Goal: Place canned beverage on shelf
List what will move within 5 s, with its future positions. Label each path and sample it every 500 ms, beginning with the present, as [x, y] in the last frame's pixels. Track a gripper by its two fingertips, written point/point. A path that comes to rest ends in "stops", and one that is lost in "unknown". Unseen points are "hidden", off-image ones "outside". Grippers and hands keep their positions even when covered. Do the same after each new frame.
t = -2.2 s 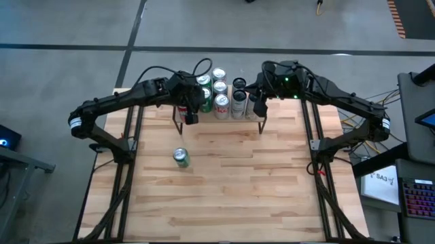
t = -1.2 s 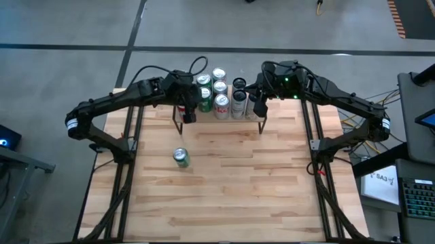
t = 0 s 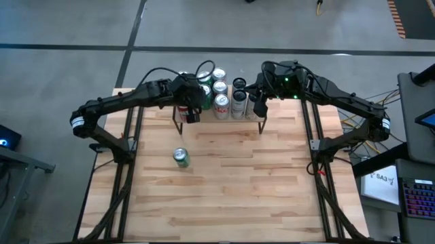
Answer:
robot's left gripper: [204, 100]/[204, 100] [204, 98]/[204, 98] [204, 97]/[204, 97] [205, 104]/[205, 104] [205, 101]/[205, 101] [207, 99]/[207, 99] [207, 98]/[207, 98] [197, 107]/[197, 107] [185, 142]/[185, 142] [172, 164]/[172, 164] [170, 160]/[170, 160]
robot's right gripper: [243, 89]/[243, 89] [243, 90]/[243, 89] [243, 90]/[243, 90] [243, 90]/[243, 90] [243, 90]/[243, 90] [243, 90]/[243, 90] [244, 90]/[244, 90] [240, 104]/[240, 104] [229, 139]/[229, 139] [220, 159]/[220, 159] [209, 168]/[209, 168]

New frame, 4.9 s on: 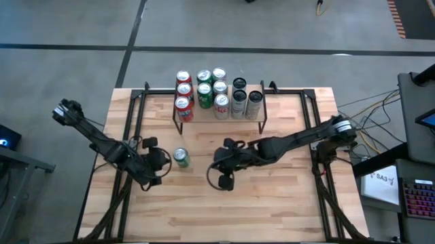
robot's left gripper: [170, 162]/[170, 162] [171, 156]/[171, 156] [172, 154]/[172, 154] [178, 158]/[178, 158] [182, 163]/[182, 163] [185, 162]/[185, 162] [175, 145]/[175, 145] [164, 138]/[164, 138] [159, 134]/[159, 134] stops
robot's right gripper: [212, 167]/[212, 167] [194, 165]/[194, 165] [199, 162]/[199, 162] [202, 164]/[202, 164] [203, 165]/[203, 165] [198, 168]/[200, 162] [192, 170]/[198, 156] [184, 159]/[189, 146] [183, 161]/[188, 147] stops

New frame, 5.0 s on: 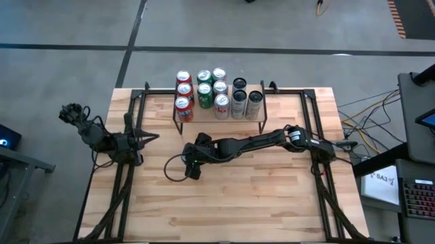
green soda can: [190, 159] [190, 159] [190, 160] [192, 160] [192, 161] [192, 161] [192, 160] [192, 152] [196, 137] [200, 122] [201, 118]
robot's right gripper: [185, 162]/[190, 149] [186, 161]/[190, 150] [186, 160]/[190, 149] [189, 160]/[193, 150] [189, 165]/[194, 151] [188, 164]/[193, 150] [189, 161]/[193, 150] [187, 155]/[192, 143] [193, 138]/[195, 124] [199, 123]/[200, 109] [198, 119]/[201, 106]

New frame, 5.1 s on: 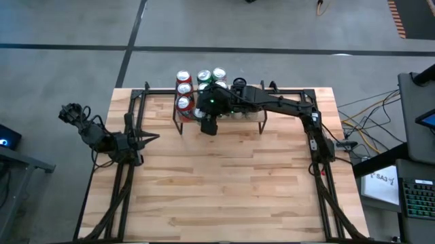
robot's left gripper: [159, 136]/[159, 136] [159, 136]/[159, 136] [159, 136]/[159, 136] [159, 136]/[159, 136] [171, 149]/[171, 149] [182, 147]/[182, 147] [197, 135]/[197, 135] [206, 130]/[206, 130] [205, 124]/[205, 124] stops

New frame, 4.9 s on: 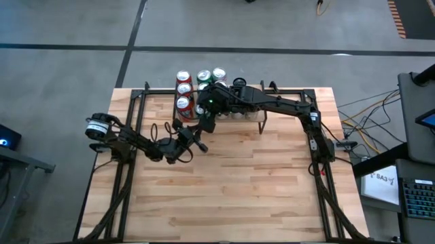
robot's left gripper: [205, 122]/[205, 122] [205, 121]/[205, 121] [205, 121]/[205, 121] [205, 121]/[205, 121] [205, 123]/[205, 123] [183, 138]/[183, 138] [190, 149]/[190, 149] [209, 137]/[209, 137] [212, 126]/[212, 126] [210, 121]/[210, 121] [210, 118]/[210, 118]
robot's right gripper: [199, 116]/[204, 103] [198, 116]/[204, 102] [198, 116]/[204, 102] [199, 113]/[206, 99] [201, 109]/[208, 95] [212, 125]/[217, 109] [223, 159]/[223, 144] [232, 174]/[231, 160] [243, 170]/[243, 156] stops

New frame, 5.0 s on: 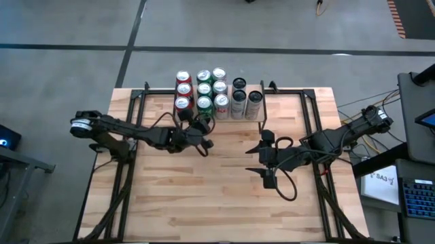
robot's left gripper: [210, 118]/[210, 118] [210, 116]/[210, 116] [211, 132]/[211, 132] [185, 160]/[185, 160] [171, 142]/[171, 142] [158, 132]/[158, 132] [154, 130]/[154, 130] [160, 136]/[160, 136] [166, 141]/[166, 141] [160, 126]/[160, 126] [160, 126]/[160, 126]
robot's right gripper: [246, 169]/[245, 155] [246, 169]/[245, 155] [244, 170]/[243, 156] [240, 174]/[239, 160] [249, 155]/[250, 141] [261, 144]/[261, 132] [271, 142]/[271, 131] [278, 142]/[278, 131] [274, 142]/[276, 132] stops

